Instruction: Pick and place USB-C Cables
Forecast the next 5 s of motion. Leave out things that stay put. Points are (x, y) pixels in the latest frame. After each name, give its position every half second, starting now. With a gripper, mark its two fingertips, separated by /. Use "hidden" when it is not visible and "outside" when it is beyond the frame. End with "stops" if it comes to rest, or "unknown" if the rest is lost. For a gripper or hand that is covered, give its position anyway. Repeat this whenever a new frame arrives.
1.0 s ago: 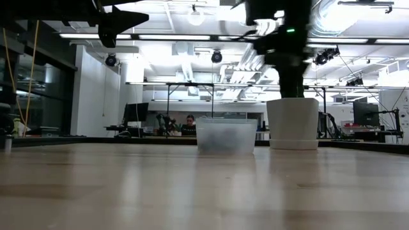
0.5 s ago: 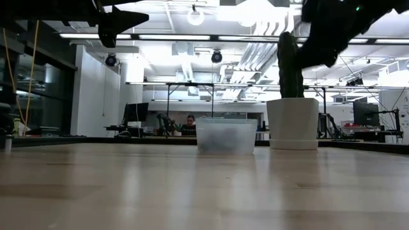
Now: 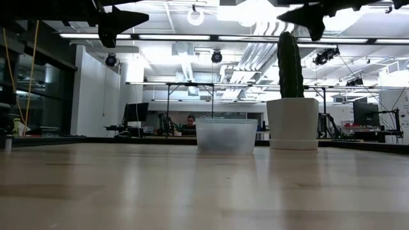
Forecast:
robot's left gripper: (148, 15)/outside (148, 15)/outside (148, 16)/outside (148, 16)/outside (148, 16)/outside (140, 25)/(139, 20) (116, 63)/(116, 63) (113, 69)/(113, 69) (103, 55)/(103, 55) stops
robot's right gripper: (277, 6)/(276, 19) (290, 5)/(287, 15) (294, 39)/(294, 39) (312, 56)/(312, 56) (321, 73)/(321, 73) (320, 77)/(320, 77) stops

